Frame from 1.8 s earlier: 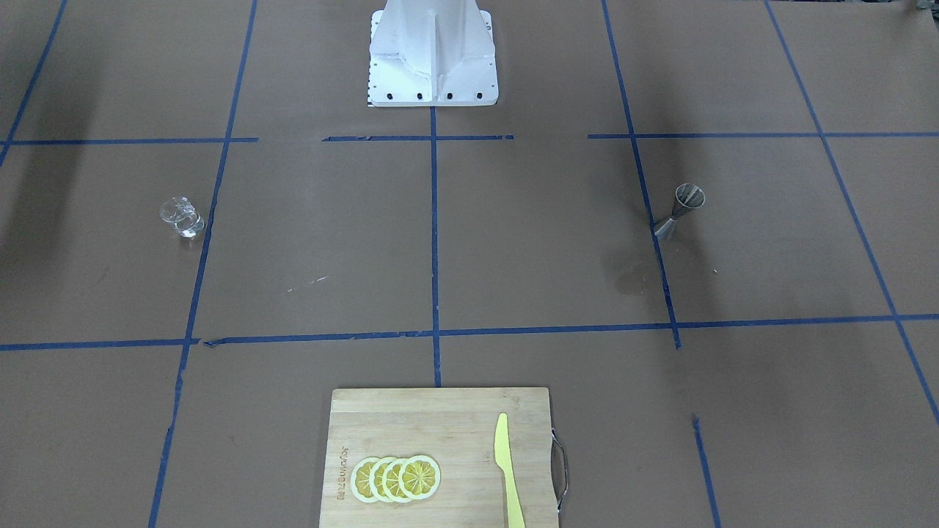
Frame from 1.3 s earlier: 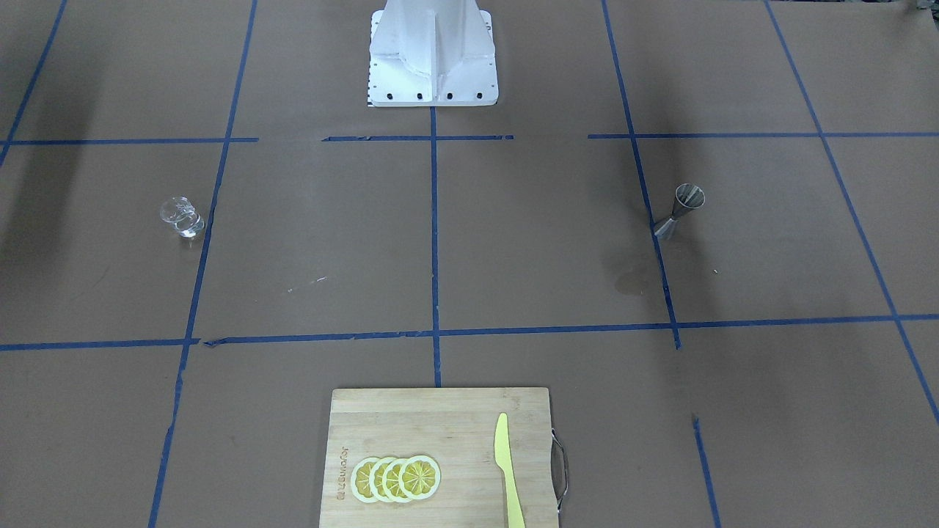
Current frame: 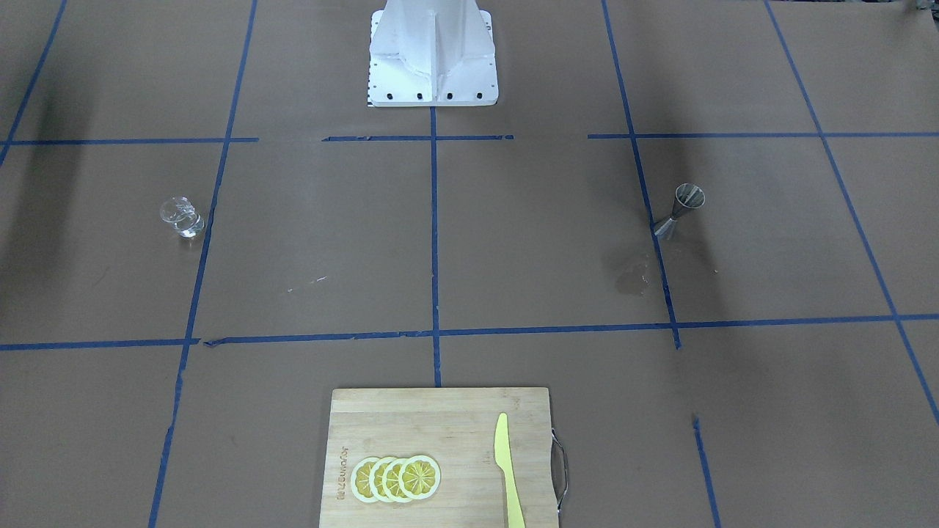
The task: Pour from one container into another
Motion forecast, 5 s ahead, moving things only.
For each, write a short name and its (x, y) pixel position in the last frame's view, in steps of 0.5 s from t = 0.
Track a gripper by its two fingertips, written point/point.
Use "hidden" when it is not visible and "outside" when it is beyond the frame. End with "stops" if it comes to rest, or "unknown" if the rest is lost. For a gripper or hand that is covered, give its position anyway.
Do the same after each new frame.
robot's left gripper: outside outside outside outside/(902, 176) (879, 205)/(821, 174) (818, 206)/(764, 180) (767, 201)/(715, 182) (734, 196)/(684, 181) (718, 203)/(669, 189) (705, 210)/(656, 197) (701, 216)/(653, 204)

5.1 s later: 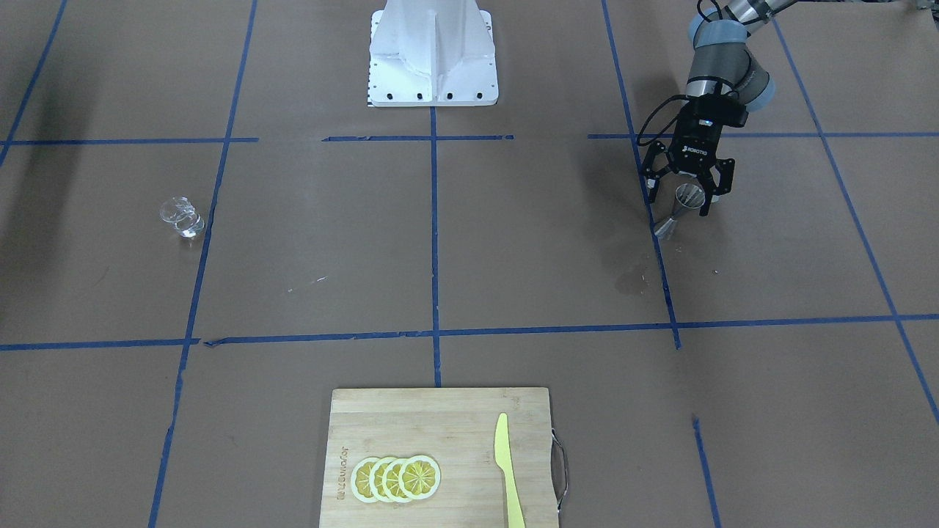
steel jigger: (679, 210) (679, 210) (679, 210) (679, 210) (679, 210) (679, 210) (678, 204) (677, 197) (674, 191) (658, 187) (619, 190)
robot's left gripper: (701, 216)/(653, 205) (700, 218)/(652, 206) (696, 220)/(649, 208) (688, 221)/(647, 210) (685, 224)/(656, 216) (687, 226)/(660, 219) (679, 224)/(668, 221) (675, 215)/(664, 211) (667, 206)/(657, 201) (660, 207)/(649, 201) (616, 209)/(607, 201)

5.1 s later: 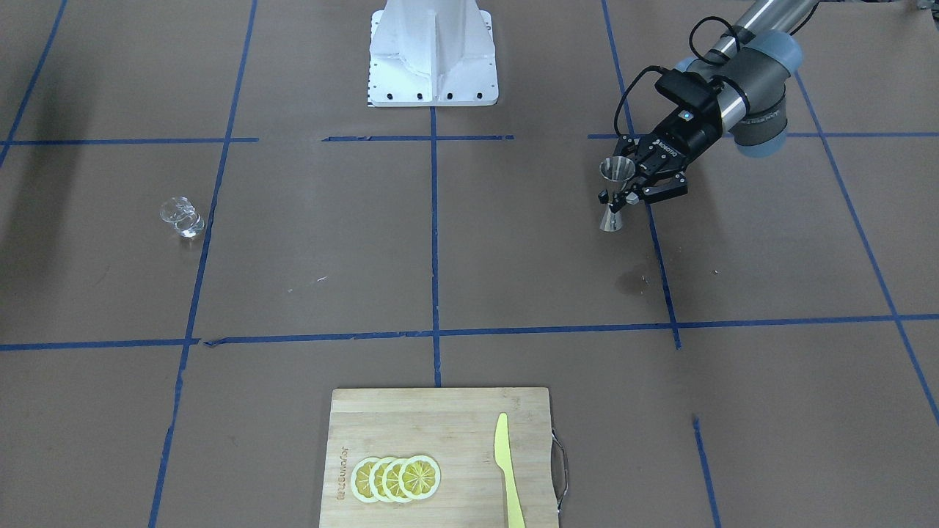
steel jigger: (615, 191) (557, 188) (499, 186) (441, 184) stops
robot's left gripper: (609, 209)/(600, 202) (530, 208)/(525, 197) (470, 217)/(466, 206) (433, 202)/(430, 191) stops
robot's right gripper: outside outside outside outside outside (48, 183)/outside (122, 193)/(59, 193) (172, 199)/(114, 196) (187, 205)/(132, 201) (198, 210)/(145, 207) (200, 218)/(147, 214)

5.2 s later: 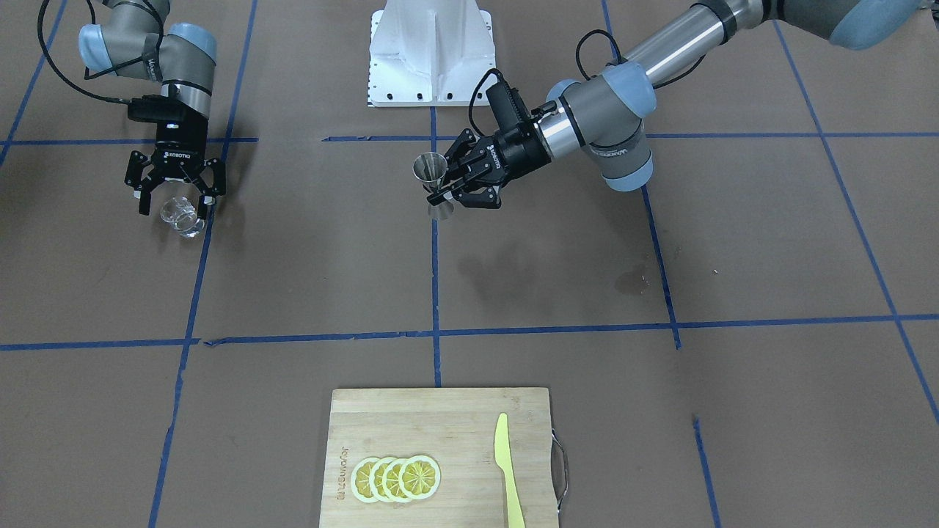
small clear glass cup: (182, 217) (182, 217) (182, 217) (182, 217) (182, 216) (183, 214) (185, 204) (182, 202) (229, 211) (278, 220) (313, 202)
robot's right gripper: (199, 220)/(146, 216) (199, 221)/(146, 217) (203, 220)/(153, 217) (210, 224)/(162, 221) (200, 228)/(166, 225) (198, 225)/(169, 224) (201, 215)/(171, 214) (200, 213)/(168, 214) (235, 224)/(199, 226) (297, 227)/(260, 231) (342, 205)/(304, 206)

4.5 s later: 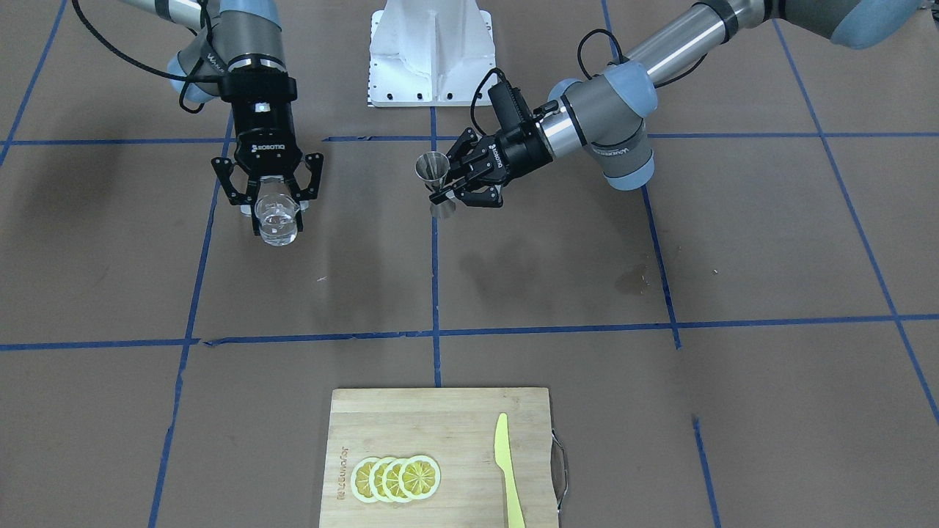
small clear glass cup: (277, 220) (313, 202) (343, 187) (361, 178) (374, 167) (385, 157) (389, 152) (391, 150) stops
robot's right gripper: (296, 227)/(260, 231) (342, 205)/(304, 206) (355, 198)/(320, 196) (369, 190)/(336, 186) (381, 179)/(351, 174) (394, 169)/(366, 162) (394, 166)/(369, 157) (395, 164)/(371, 155) (396, 161)/(375, 150) (395, 158)/(376, 146) (393, 157)/(376, 142)

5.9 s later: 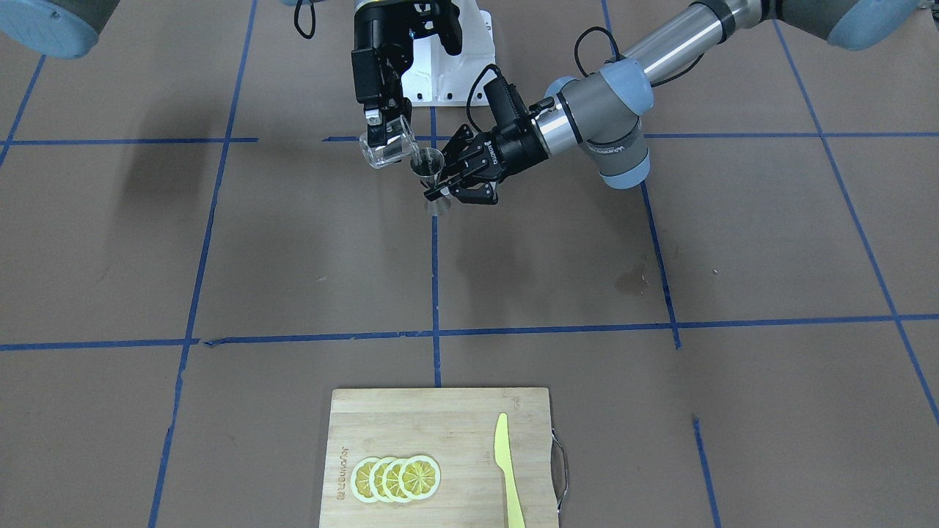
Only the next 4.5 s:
steel jigger: (433, 179) (433, 179) (433, 179) (432, 179) (432, 179) (433, 179) (438, 178) (442, 178) (472, 178) (514, 179)
small clear glass cup: (389, 142) (389, 142) (389, 142) (390, 137) (393, 126) (383, 127) (359, 139) (334, 152) (319, 158) (307, 163)
robot's left gripper: (428, 196)/(425, 186) (428, 196)/(425, 186) (427, 196)/(425, 185) (427, 196)/(424, 185) (427, 196)/(424, 185) (428, 196)/(425, 185) (430, 197)/(427, 186) (433, 196)/(430, 186) (454, 196)/(450, 185) (510, 198)/(504, 187)
robot's right gripper: (391, 157)/(377, 142) (391, 157)/(377, 142) (391, 157)/(377, 142) (392, 154)/(378, 139) (397, 139)/(378, 123) (402, 137)/(377, 125) (392, 144)/(363, 135) (354, 162)/(320, 157) (329, 171)/(293, 169) (325, 174)/(289, 172)

